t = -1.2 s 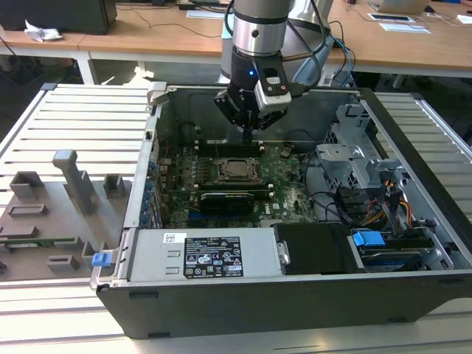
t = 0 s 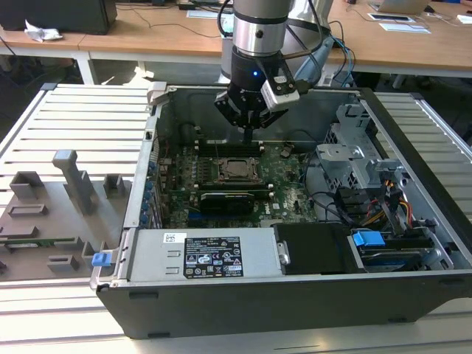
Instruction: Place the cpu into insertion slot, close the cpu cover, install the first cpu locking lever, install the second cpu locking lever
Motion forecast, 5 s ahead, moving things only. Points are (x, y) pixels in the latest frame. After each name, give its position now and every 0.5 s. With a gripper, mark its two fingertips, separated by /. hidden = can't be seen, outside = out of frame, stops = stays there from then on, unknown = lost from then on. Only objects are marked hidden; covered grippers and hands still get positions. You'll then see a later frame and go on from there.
gripper: (248, 144)/(247, 144) (248, 144)/(248, 144) (248, 144)/(248, 144) (248, 144)/(248, 144) (248, 144)/(248, 144) (248, 143)/(248, 143) (248, 143)/(248, 143) (242, 143)/(241, 143) (233, 143)/(232, 143) stops

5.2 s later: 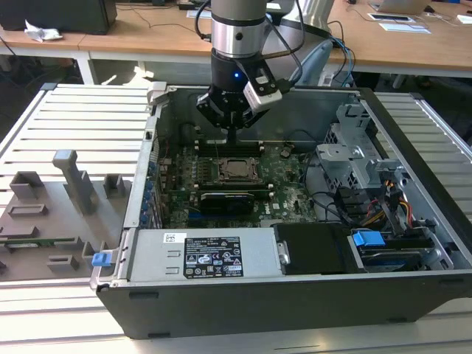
gripper: (232, 144)/(231, 144) (230, 144)/(230, 144) (226, 144)/(226, 144) (221, 144)/(220, 144) (213, 144)/(213, 144) (205, 144)/(205, 144) (203, 139)/(203, 139) (203, 136)/(203, 136) (209, 134)/(209, 134) (215, 134)/(215, 134) (218, 134)/(218, 134)

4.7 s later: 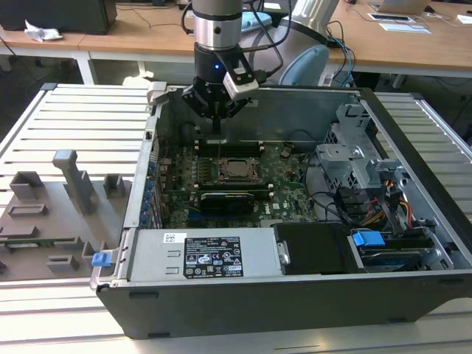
metal CPU locking lever: (219, 149) (228, 151) (234, 152) stops
gripper: (217, 134)/(216, 134) (219, 135)/(219, 135) (220, 137)/(219, 137) (220, 141)/(219, 141) (220, 144)/(220, 144) (220, 146)/(220, 146) (221, 148)/(221, 148) (222, 150)/(221, 150) (222, 152)/(222, 152) (222, 154)/(222, 154) (228, 155)/(228, 155)

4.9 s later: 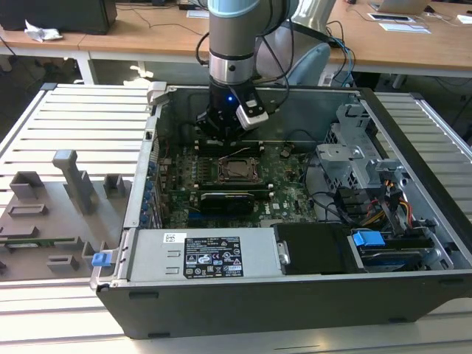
gripper: (227, 155)/(226, 155) (234, 155)/(233, 155) (239, 156)/(239, 156) (241, 156)/(241, 156) (242, 157)/(242, 157) (243, 159)/(242, 159) (243, 158)/(243, 158) (244, 156)/(243, 156) (244, 161)/(244, 161) (245, 165)/(244, 165) (245, 167)/(245, 167)

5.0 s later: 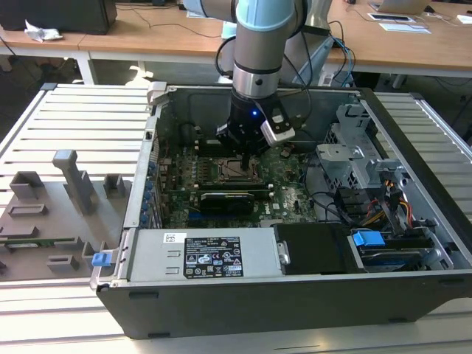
gripper: (245, 167)/(245, 167) (246, 165)/(245, 165) (246, 162)/(246, 162) (247, 160)/(246, 160) (247, 158)/(247, 158) (248, 154)/(248, 154) (249, 147)/(249, 147) stops

